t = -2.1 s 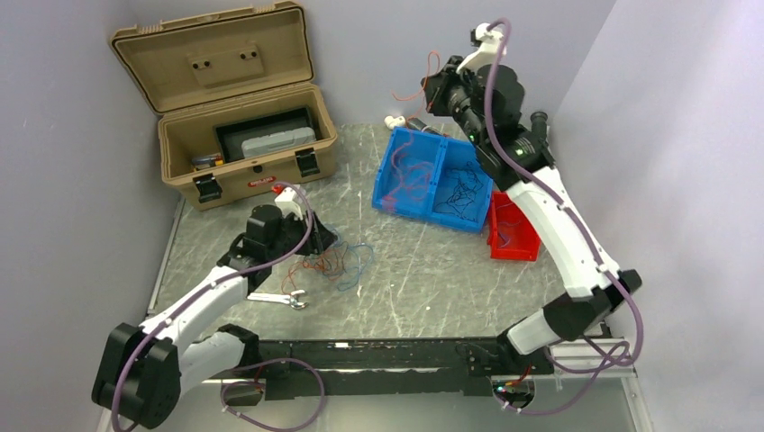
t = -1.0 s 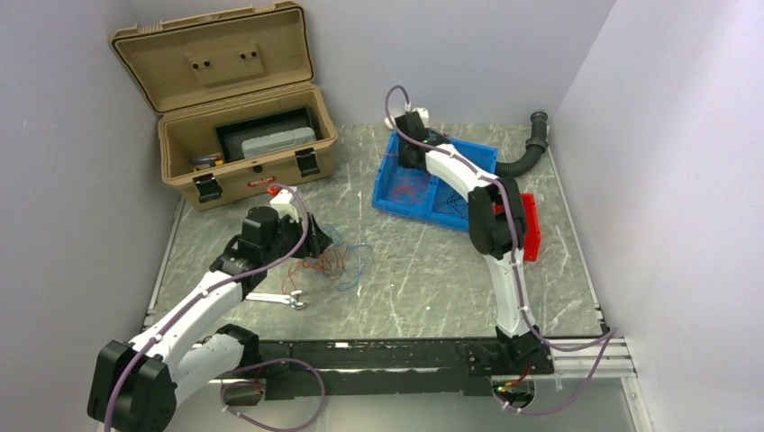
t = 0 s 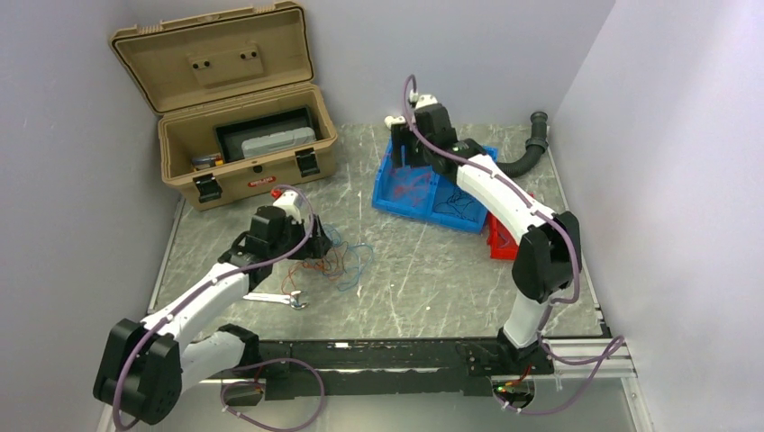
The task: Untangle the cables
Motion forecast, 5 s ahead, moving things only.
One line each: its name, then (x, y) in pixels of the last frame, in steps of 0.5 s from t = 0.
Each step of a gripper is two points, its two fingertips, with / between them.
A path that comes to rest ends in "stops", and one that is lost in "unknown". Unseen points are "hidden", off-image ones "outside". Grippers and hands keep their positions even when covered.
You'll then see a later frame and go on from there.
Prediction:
blue cable: (352, 264) (352, 264) (350, 265) (345, 263) (344, 258) (357, 245) (369, 231) (398, 212) (424, 194) (446, 172) (458, 183)
orange cable: (314, 266) (314, 266) (314, 266) (314, 266) (313, 264) (308, 256) (302, 249) (314, 244) (328, 241) (334, 245) (332, 247)
black cable: (331, 258) (331, 258) (331, 258) (329, 258) (326, 258) (315, 254) (305, 250) (314, 247) (323, 246) stops
blue cable: (331, 241) (331, 241) (331, 241) (327, 239) (321, 237) (312, 235) (303, 233) (305, 229) (309, 226) hidden hidden
robot's left gripper: (305, 242)/(331, 243) (311, 250)/(327, 250) (305, 242)/(330, 243) (298, 253)/(324, 251) (300, 264)/(324, 259) (313, 263)/(313, 263) (295, 244)/(295, 244) (280, 248)/(300, 239) (300, 239)/(327, 242) (341, 225)/(363, 239) (355, 217)/(355, 217)
robot's right gripper: (392, 157)/(416, 154) (360, 222)/(378, 214) (346, 259)/(360, 253) (347, 266)/(358, 262) (351, 271)/(354, 270) (351, 266)/(352, 266) (427, 208)/(428, 208) (478, 182)/(478, 182) (478, 167)/(478, 167) (464, 141)/(464, 141) (461, 149)/(462, 149)

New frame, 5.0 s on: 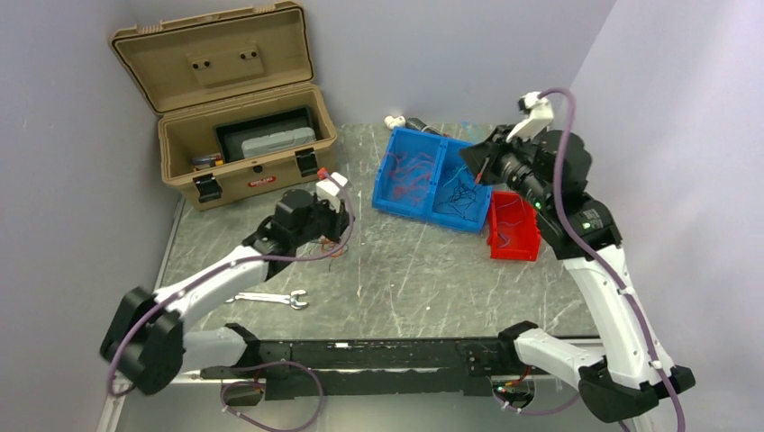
blue cable: (458, 184) (409, 239) (407, 243) (406, 246) (407, 255) (406, 268) (405, 280) (405, 281) (408, 280) (418, 267) (495, 227)
robot's left gripper: (354, 217)/(354, 217) (371, 210)/(371, 210) (381, 222)/(381, 222) (366, 220)/(378, 229) (340, 226)/(361, 236) stops
robot's right gripper: (461, 150)/(461, 150) (398, 221)/(398, 221) (383, 229)/(383, 229) (400, 215)/(400, 214) (412, 244)/(412, 244) (409, 256)/(412, 255) (398, 259)/(431, 255) (388, 259)/(420, 259) (407, 261)/(407, 261) (420, 231)/(420, 231) (513, 199)/(513, 199)

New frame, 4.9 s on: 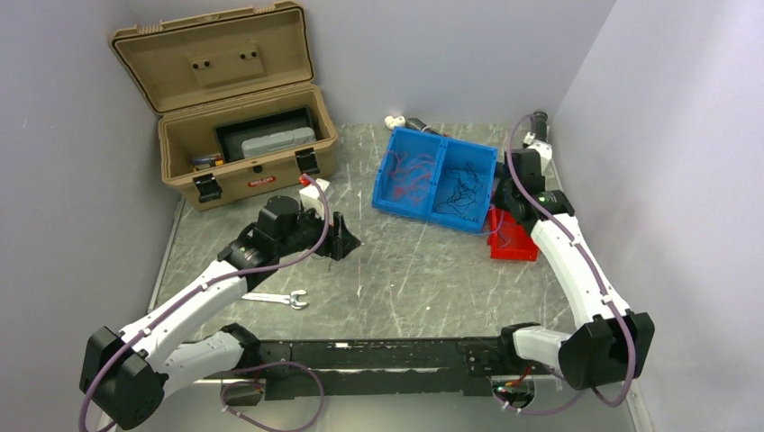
blue cable: (493, 227) (511, 231) (502, 234) (502, 233) (503, 233) (505, 230) (507, 229) (507, 229) (507, 229) (503, 231) (501, 233)
robot's right gripper: (502, 198)/(503, 198) (542, 208)/(543, 208) (503, 221)/(503, 221) (505, 234)/(506, 234) (508, 202)/(528, 214) (529, 203)/(547, 218) (547, 201)/(552, 216) (541, 202)/(544, 213) (541, 210)/(541, 210) (524, 198)/(524, 199) (509, 203)/(509, 203)

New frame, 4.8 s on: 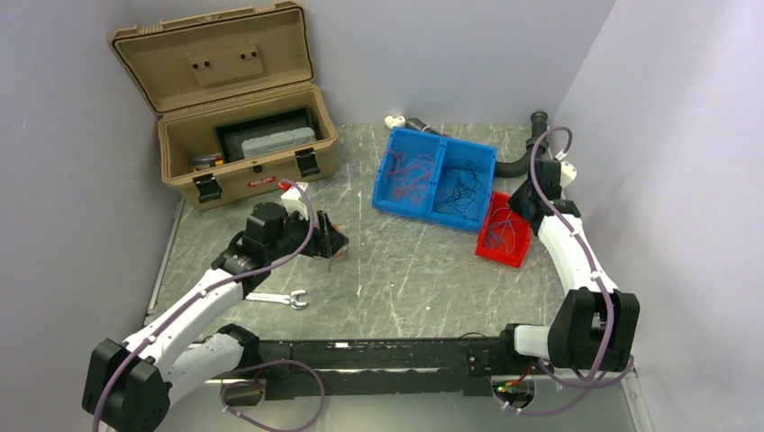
orange cable: (331, 241) (331, 241) (331, 241) (331, 241) (331, 241) (331, 241) (331, 241) (331, 241) (338, 220) (386, 189) (437, 171)
black cable: (325, 248) (325, 248) (325, 248) (325, 248) (325, 248) (325, 248) (325, 248) (325, 248) (321, 240) (324, 233) (325, 232)
blue cable: hidden hidden hidden hidden hidden (309, 237) (309, 237) (309, 235) (308, 227) stops
robot's left gripper: (325, 234)/(347, 239) (325, 234)/(347, 239) (325, 234)/(347, 239) (317, 233)/(344, 238) (293, 232)/(322, 228) (295, 230)/(318, 225) (298, 240)/(317, 236) (304, 251)/(317, 249) (308, 246)/(308, 246) (293, 245)/(293, 245) (289, 245)/(289, 245)
robot's right gripper: (515, 204)/(516, 204) (498, 204)/(498, 205) (512, 216)/(512, 216) (501, 205)/(515, 221) (440, 198)/(468, 204) (357, 233)/(374, 228) (335, 227)/(346, 224) (334, 231)/(336, 230) (344, 220)/(344, 220) (416, 175)/(416, 175) (466, 156)/(466, 156)

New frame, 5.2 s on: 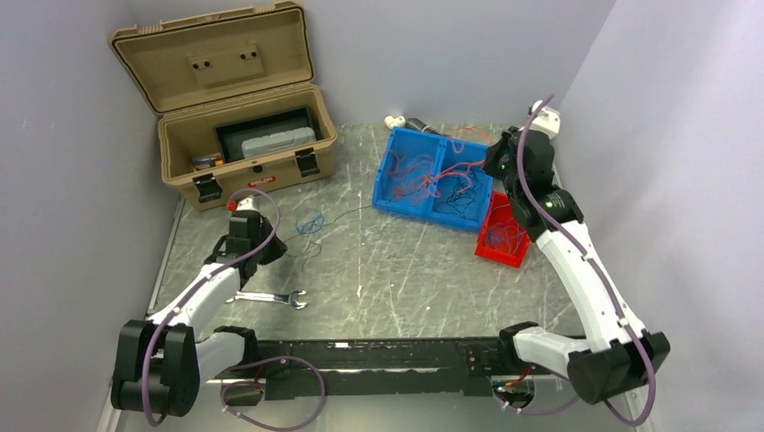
orange cable: (451, 168) (510, 156) (512, 148) (445, 160) (410, 177) hidden (411, 177) stops
black cable: (325, 232) (305, 243) (315, 256) (329, 260) (332, 260) (334, 260) (336, 260) (338, 264) (340, 268) (364, 264) (370, 241)
blue cable: (309, 224) (309, 228) (306, 228) (307, 224) (308, 224) (315, 229) (317, 230) (319, 230) (321, 229) (338, 233) (359, 238)
robot's left gripper: (284, 246)/(284, 246) (275, 252)/(275, 252) (274, 255)/(274, 255) (291, 240)/(291, 240) (299, 236)/(299, 236) (304, 234)/(304, 234) (308, 232)/(308, 232) (309, 231)/(309, 231) (305, 234)/(317, 234) (294, 235)/(322, 232) (307, 233)/(331, 240)
robot's right gripper: (490, 150)/(490, 150) (555, 156)/(556, 156) (562, 157)/(563, 157) (449, 154)/(449, 154) (412, 140)/(434, 145) (359, 198)/(377, 188) (330, 226)/(347, 216) (326, 244)/(339, 239) (328, 244)/(328, 244) (356, 249)/(356, 249) (364, 213)/(364, 213)

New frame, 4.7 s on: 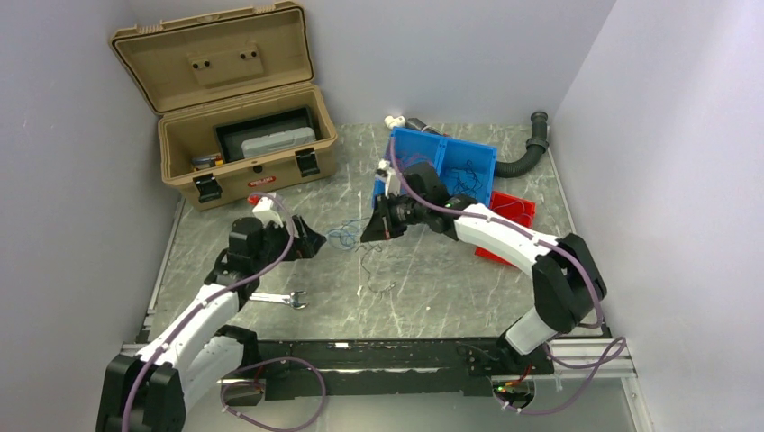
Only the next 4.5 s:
black cable: (374, 263) (368, 226) (393, 171) (449, 154) (460, 192) hidden (458, 193) stops
blue cable: (345, 235) (369, 241) (371, 242) (370, 242) (371, 242) (371, 242) (369, 246) (367, 249) stops
robot's left gripper: (298, 239)/(324, 238) (322, 225)/(345, 240) (322, 216)/(348, 230) (328, 237)/(354, 245) (331, 239)/(358, 247) (335, 245)/(363, 252) (310, 246)/(339, 247) (298, 246)/(327, 249) stops
robot's right gripper: (361, 239)/(362, 239) (362, 207)/(362, 207) (402, 161)/(402, 161) (467, 144)/(467, 144) (464, 169)/(480, 177) (440, 156)/(472, 163) (380, 229)/(408, 221) (363, 232)/(388, 219) (352, 247)/(375, 233) (353, 262)/(376, 242)

